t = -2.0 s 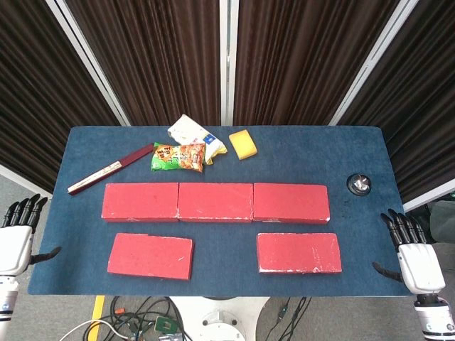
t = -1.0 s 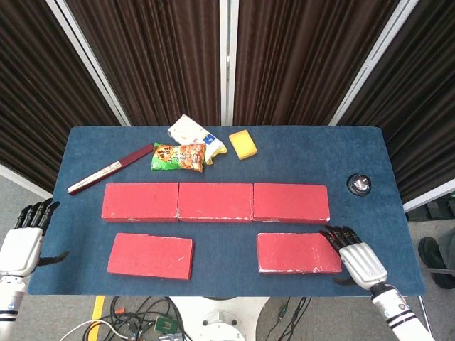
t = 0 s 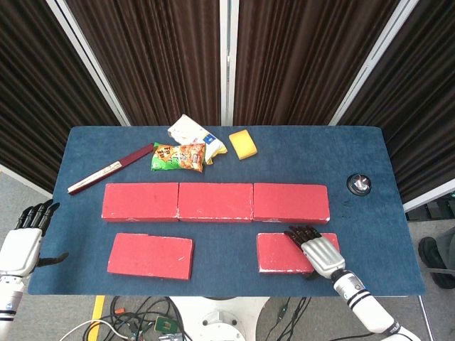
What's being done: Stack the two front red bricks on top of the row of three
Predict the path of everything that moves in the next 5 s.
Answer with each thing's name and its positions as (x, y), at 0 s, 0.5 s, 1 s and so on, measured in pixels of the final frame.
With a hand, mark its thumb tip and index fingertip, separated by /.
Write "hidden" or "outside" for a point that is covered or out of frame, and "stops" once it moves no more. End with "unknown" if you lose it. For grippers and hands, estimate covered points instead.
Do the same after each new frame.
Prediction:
red brick with chipped edges: (299, 253) (298, 252) (298, 252) (297, 251) (298, 248) (284, 222) (252, 190) (245, 198) stops
left robot hand: (68, 254)/(60, 203) (69, 253)/(61, 203) (70, 254)/(62, 203) (68, 253)/(60, 202) (68, 251)/(60, 202) (67, 252)/(59, 202) (65, 252)/(56, 202) (64, 252)/(55, 202) (63, 253)/(53, 203) stops
right robot hand: (306, 278)/(284, 232) (301, 277)/(280, 231) (297, 275)/(279, 229) (296, 274)/(278, 228) (299, 271)/(281, 224) (281, 245)/(263, 197) (250, 213)/(230, 168) (242, 220)/(224, 177) (240, 221)/(224, 178) stops

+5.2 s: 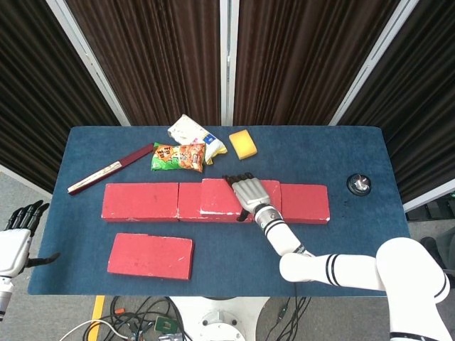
left robot hand: (60, 254)/(49, 204) (60, 254)/(50, 204) (60, 254)/(50, 203) (68, 256)/(63, 205) (102, 266)/(108, 215) (135, 276)/(150, 227) (144, 279)/(160, 231) (144, 280)/(159, 233) (144, 278)/(160, 232) (145, 276)/(161, 229) (139, 274)/(154, 225)
right robot hand: (237, 220)/(223, 176) (238, 221)/(223, 178) (235, 220)/(221, 175) (241, 217)/(227, 169) (292, 202)/(287, 147) (325, 201)/(328, 145) (324, 208)/(327, 152) (320, 210)/(323, 154) (321, 209)/(326, 153) (320, 208)/(326, 153) (328, 206)/(336, 151)

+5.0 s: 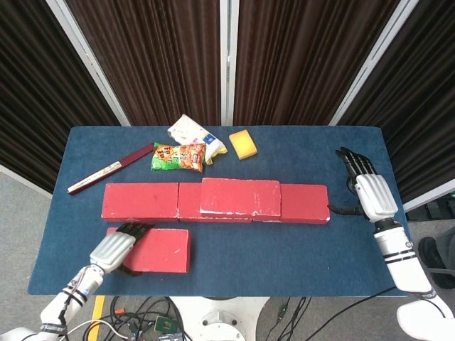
red brick: (146, 250) (127, 217) (133, 198) (146, 197) (153, 197) (157, 196) (159, 196) (161, 196) stops
left robot hand: (139, 274)/(154, 225) (125, 240)/(135, 192) (131, 220)/(140, 175) (142, 218)/(153, 174) (150, 217)/(161, 174) (154, 216)/(166, 174) (155, 215)/(168, 173) (157, 215)/(169, 173) stops
right robot hand: (328, 206)/(336, 151) (333, 207)/(342, 151) (336, 210)/(346, 153) (338, 212)/(349, 155) (339, 212)/(350, 156) (338, 213)/(349, 157) stops

